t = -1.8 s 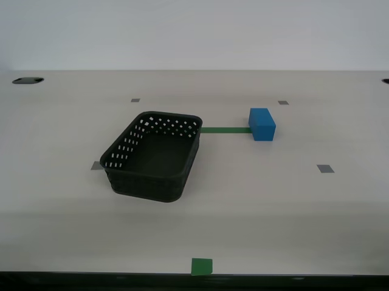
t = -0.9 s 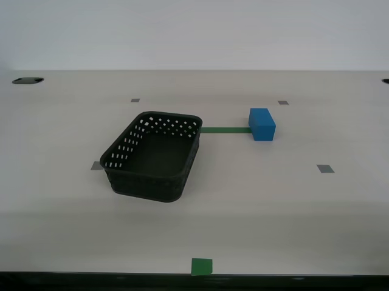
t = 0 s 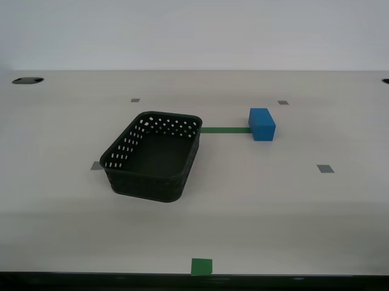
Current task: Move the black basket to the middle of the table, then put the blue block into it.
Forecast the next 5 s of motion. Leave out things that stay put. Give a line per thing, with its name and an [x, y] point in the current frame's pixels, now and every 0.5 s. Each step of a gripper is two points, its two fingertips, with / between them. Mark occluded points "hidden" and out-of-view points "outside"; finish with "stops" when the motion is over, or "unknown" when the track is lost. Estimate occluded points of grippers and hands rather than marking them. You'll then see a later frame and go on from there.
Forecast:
black perforated basket: [152, 156] [152, 156] [152, 156] [152, 156] [152, 156] [152, 152] [177, 114] [199, 102] [200, 122] stops
left gripper: outside [61, 65]/[65, 63] [135, 122]/[138, 121] [118, 113]/[129, 113] [109, 142]/[136, 141] [124, 140]/[135, 139] [152, 107]/[156, 107] [170, 94]/[176, 93] [169, 99]/[189, 97] [122, 13]/[137, 15] outside
right gripper: outside outside outside outside outside outside outside outside outside [343, 0]/[357, 5] [310, 52]/[332, 59]

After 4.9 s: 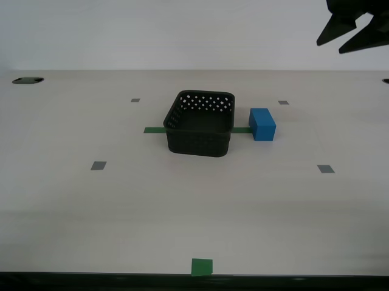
blue block: [262, 124] [262, 124] [256, 122] [236, 99] [215, 75] [211, 83] [216, 110] [217, 115] stops
right gripper: [317, 45]/[339, 53] [258, 99]/[283, 103] [243, 120]/[267, 119] [225, 97]/[247, 95] [206, 73]/[227, 71] [195, 59]/[220, 58] [189, 52]/[222, 51] [225, 46]/[259, 46] [270, 41]/[303, 41] stops

